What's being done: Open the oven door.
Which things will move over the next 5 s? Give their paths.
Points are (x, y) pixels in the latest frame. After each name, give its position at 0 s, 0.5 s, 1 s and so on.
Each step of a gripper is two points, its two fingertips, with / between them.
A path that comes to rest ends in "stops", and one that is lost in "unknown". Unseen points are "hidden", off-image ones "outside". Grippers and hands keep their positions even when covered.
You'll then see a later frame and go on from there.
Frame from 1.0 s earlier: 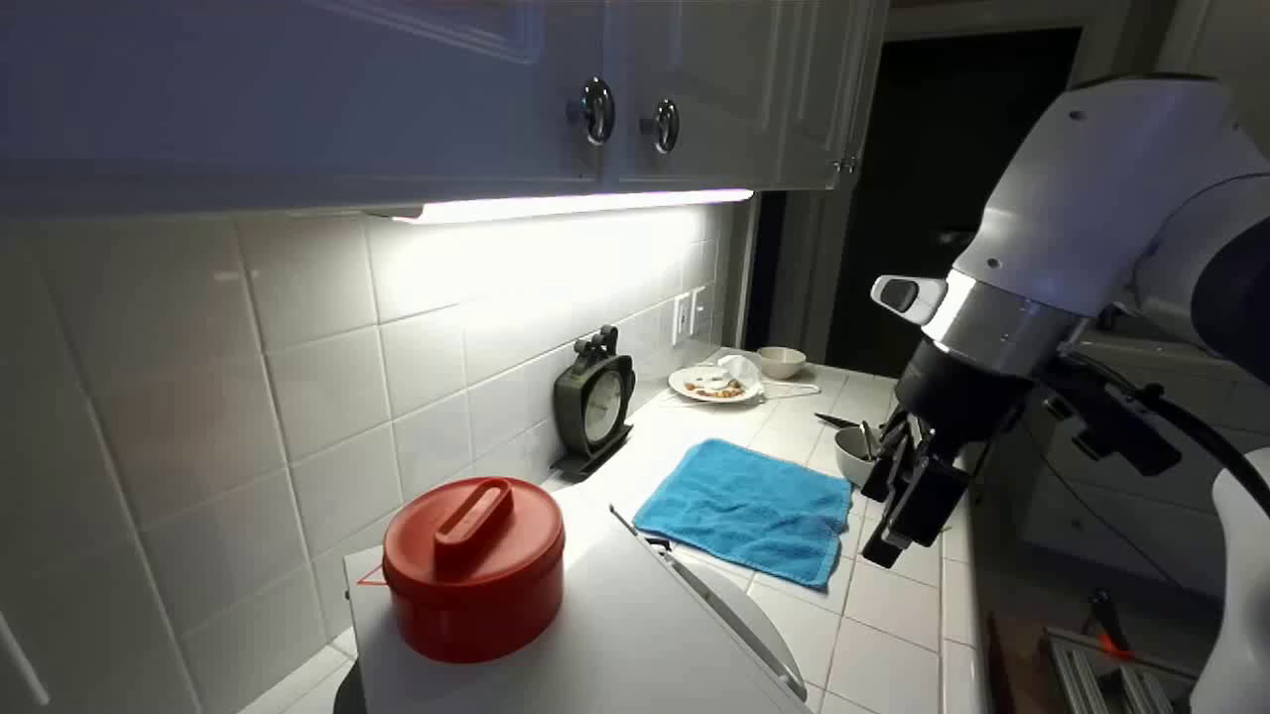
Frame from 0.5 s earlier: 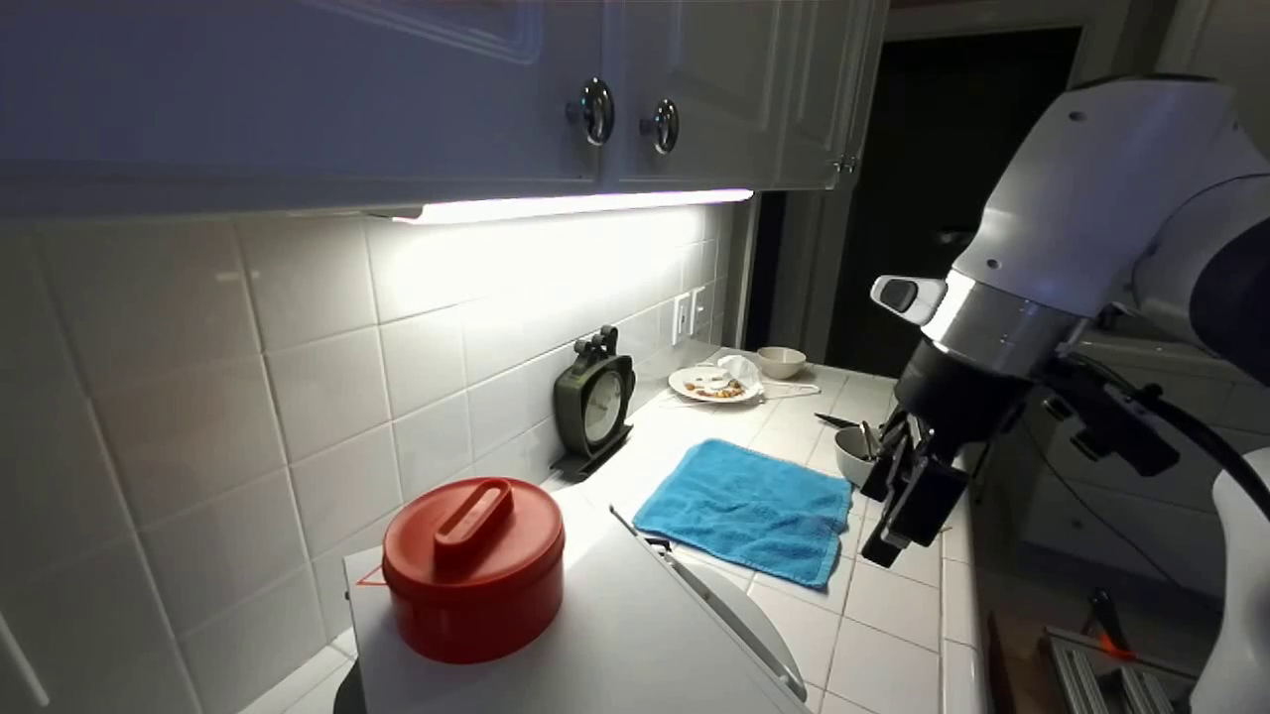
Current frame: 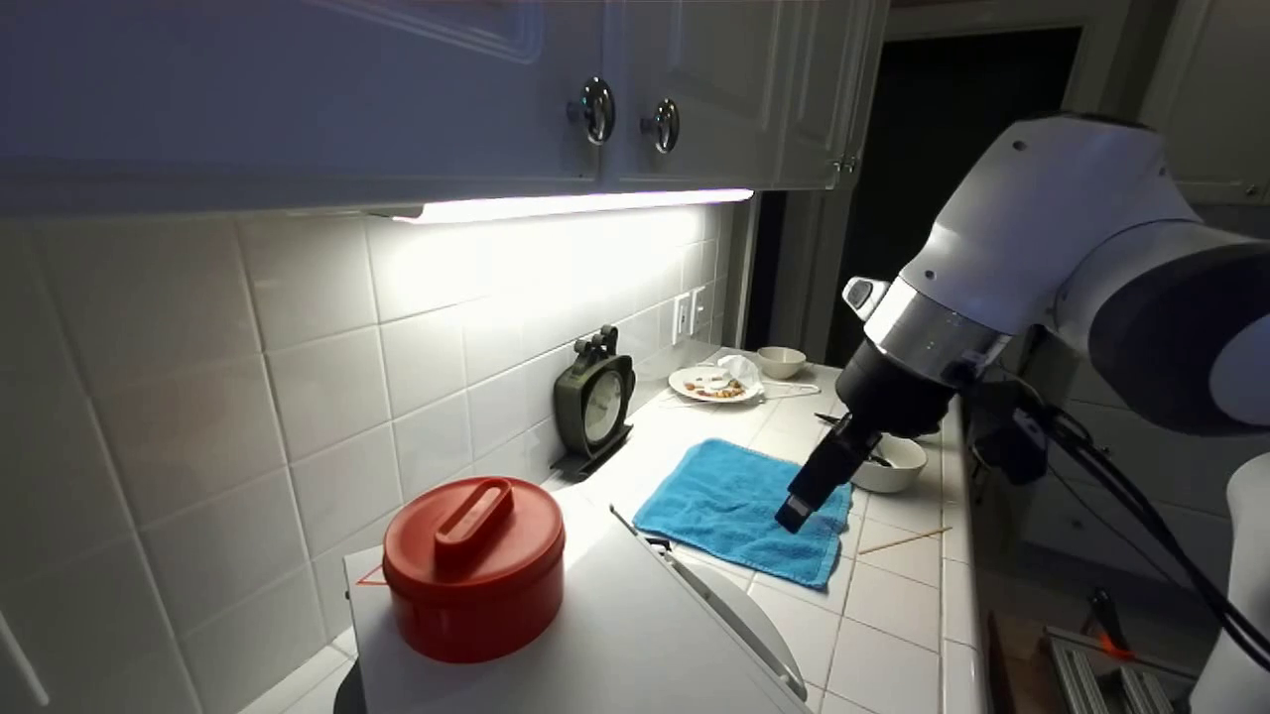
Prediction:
toaster oven door with handle: (714, 631) (714, 631) (714, 631) (714, 631) (714, 631) (717, 631) (733, 631) (754, 633) (765, 637) (775, 640) (778, 643)
gripper: (819, 485)/(786, 522) (792, 505)/(740, 529) (774, 512)/(717, 534) (769, 537)/(712, 565) (766, 543)/(708, 571) (768, 543)/(709, 571) (787, 543)/(728, 571) (806, 554)/(748, 582) (820, 562)/(764, 590) (836, 565)/(785, 595) (839, 564)/(793, 595)

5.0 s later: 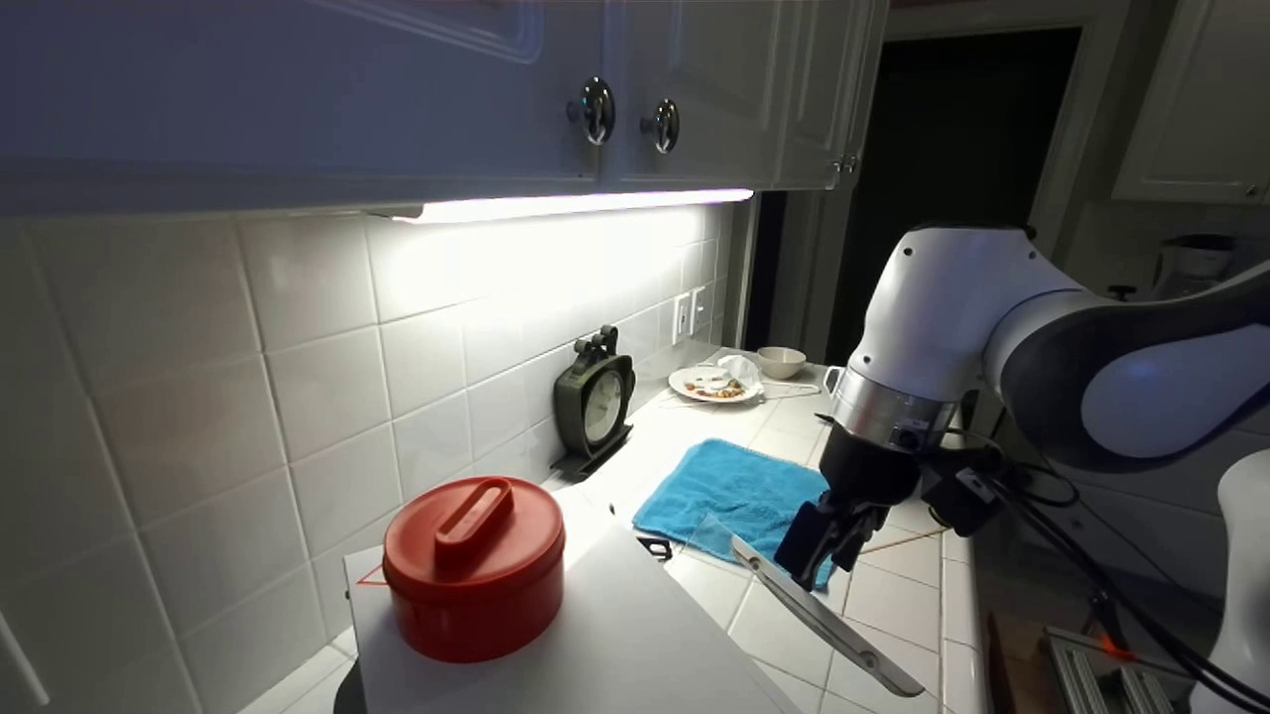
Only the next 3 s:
toaster oven door with handle: (778, 643) (782, 646) (783, 663) (785, 681) (786, 694) stops
gripper: (839, 564)/(793, 595) (842, 562)/(802, 595) (844, 566)/(807, 601) (849, 584)/(816, 622) (874, 612)/(846, 657) (869, 588)/(850, 641) (852, 514)/(856, 576)

